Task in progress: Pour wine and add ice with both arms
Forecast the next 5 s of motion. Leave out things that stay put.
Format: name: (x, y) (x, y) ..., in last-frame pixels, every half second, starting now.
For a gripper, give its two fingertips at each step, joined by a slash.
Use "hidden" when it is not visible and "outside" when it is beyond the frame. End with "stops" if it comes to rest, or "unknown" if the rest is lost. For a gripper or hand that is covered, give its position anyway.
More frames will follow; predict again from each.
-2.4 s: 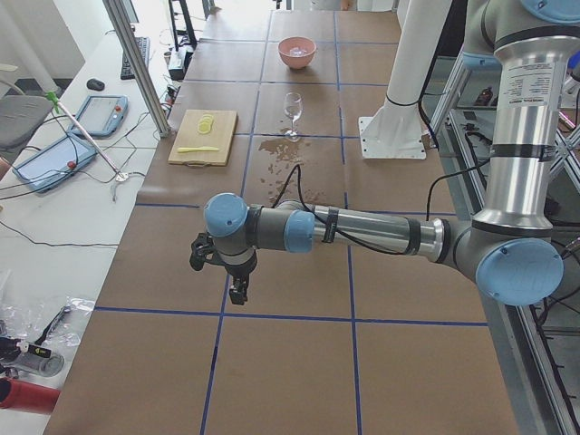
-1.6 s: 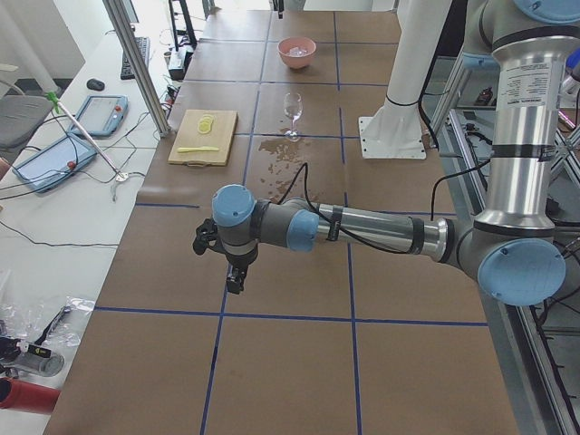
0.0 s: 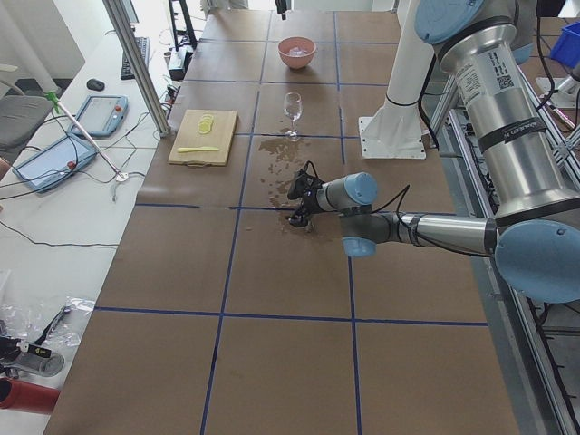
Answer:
robot's left gripper: (287, 218)/(295, 197) (293, 217)/(301, 196) (302, 225)/(310, 203) (309, 225)/(317, 204) (314, 221)/(321, 200) (311, 225)/(317, 205) (310, 227)/(315, 208) (307, 227)/(312, 210) (302, 229)/(306, 213) (301, 229)/(304, 216) (301, 223)/(303, 219)

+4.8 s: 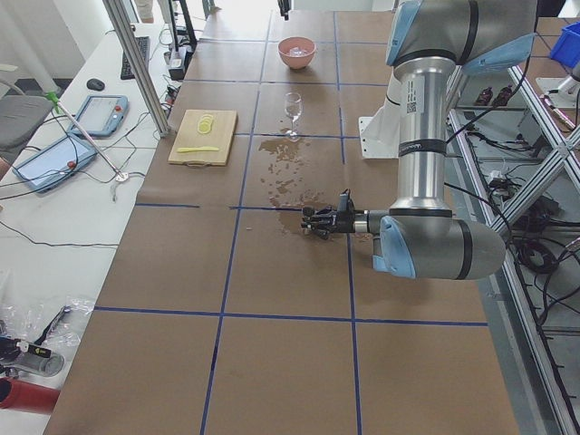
steel jigger: (308, 219) (307, 214) (302, 184) (296, 150) (290, 118) (288, 111) (287, 104) (287, 100) stops
robot's left gripper: (301, 226)/(303, 219) (301, 218)/(303, 214) (300, 195)/(302, 191) (293, 151)/(295, 147) (284, 120)/(286, 118) (280, 114)/(282, 113) (281, 107)/(283, 108) (282, 100)/(283, 103) (282, 98)/(284, 102) stops

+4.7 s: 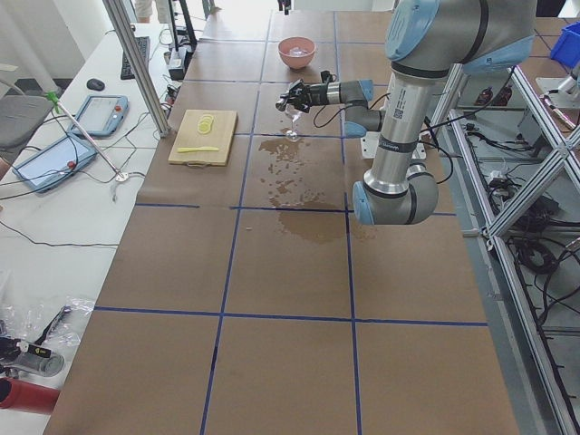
steel jigger: (287, 96) (285, 96) (282, 96) (282, 117) (285, 154) (291, 197) (294, 204) (295, 207) (296, 210) (298, 212) (301, 213)
robot's left gripper: (281, 98)/(282, 102) (281, 95)/(282, 100) (277, 94)/(279, 99) (274, 116)/(275, 118) (276, 166)/(278, 164) (283, 205)/(286, 201) (288, 209)/(290, 205) (291, 212)/(293, 208) (292, 214)/(294, 210) stops

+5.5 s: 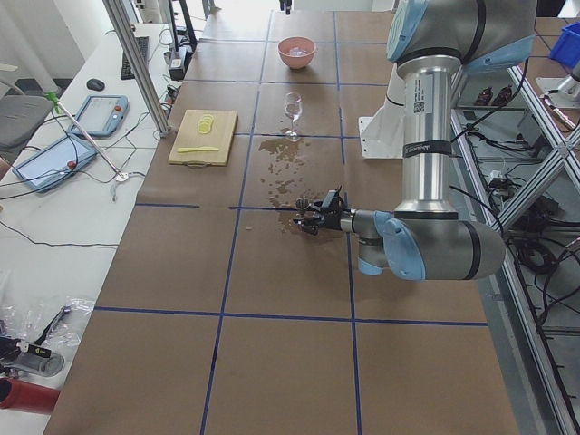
clear ice cube: (297, 52) (297, 52) (297, 52) (297, 52) (297, 52) (297, 52) (297, 52) (297, 52) (296, 60) (294, 70) (292, 79)
robot's left gripper: (294, 220)/(301, 208) (302, 227)/(314, 210) (321, 231)/(337, 214) (322, 252)/(337, 234) (311, 275)/(326, 253) (293, 277)/(309, 255) (290, 273)/(305, 252) (289, 273)/(304, 251) (288, 274)/(304, 253) (277, 296)/(291, 271) (262, 293)/(275, 267)
robot's right gripper: (290, 19)/(284, 14) (290, 19)/(284, 14) (290, 20)/(285, 15) (293, 32)/(290, 26) (298, 46)/(296, 38) (298, 55)/(295, 46) (299, 55)/(298, 50) (298, 54)/(297, 51) (290, 45)/(289, 43) (279, 49)/(279, 48) (293, 82)/(293, 81)

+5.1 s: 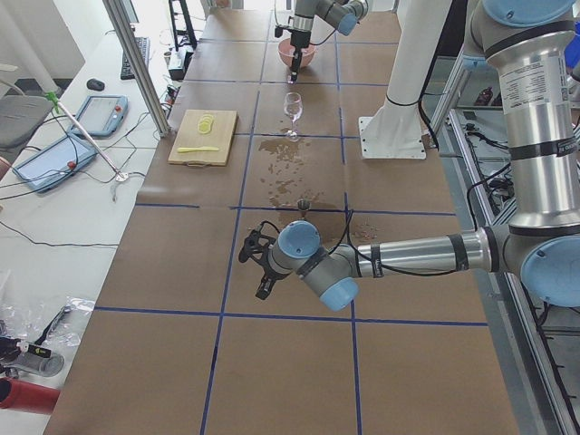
clear ice cube: (292, 81) (296, 88) (297, 93) (293, 110) (293, 114) stops
robot's left gripper: (260, 291)/(273, 265) (256, 287)/(269, 260) (257, 288)/(270, 262) (257, 289)/(270, 263) (252, 294)/(267, 269) (248, 301)/(261, 274) (220, 291)/(235, 263) (222, 287)/(235, 256) (237, 290)/(251, 259) (235, 305)/(250, 274) (231, 304)/(246, 273)
robot's right gripper: (296, 87)/(296, 85) (303, 96)/(303, 95) (300, 100)/(301, 98) (298, 98)/(300, 94) (288, 74)/(290, 67) (276, 43)/(277, 35) (274, 20)/(272, 11) (282, 15)/(280, 8) (279, 13)/(278, 5) stops

